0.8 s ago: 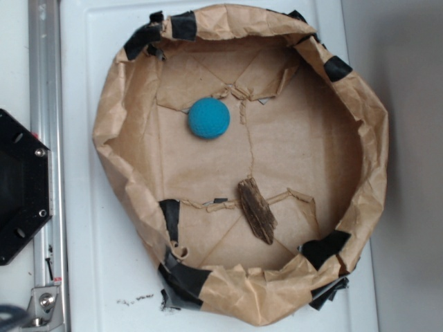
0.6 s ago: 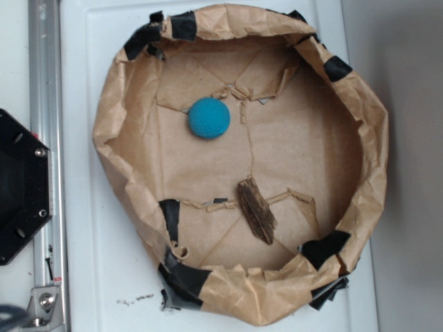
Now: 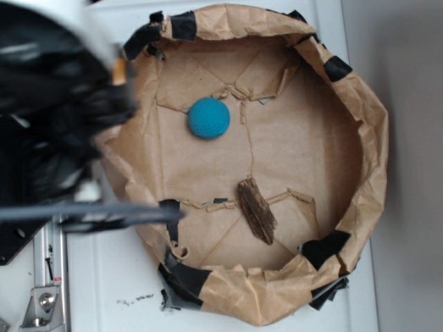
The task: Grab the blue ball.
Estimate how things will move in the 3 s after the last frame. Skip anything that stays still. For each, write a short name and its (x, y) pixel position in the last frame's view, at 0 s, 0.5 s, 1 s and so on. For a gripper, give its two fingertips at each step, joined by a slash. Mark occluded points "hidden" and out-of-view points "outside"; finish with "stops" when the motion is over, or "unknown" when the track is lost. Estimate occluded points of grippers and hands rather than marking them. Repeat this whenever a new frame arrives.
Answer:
robot's right gripper: (72, 83)/(75, 173) (187, 59)/(181, 136) (230, 80)/(213, 149) (235, 108)/(202, 160) (214, 89)/(184, 131) (205, 85)/(188, 112) (239, 89)/(227, 115)

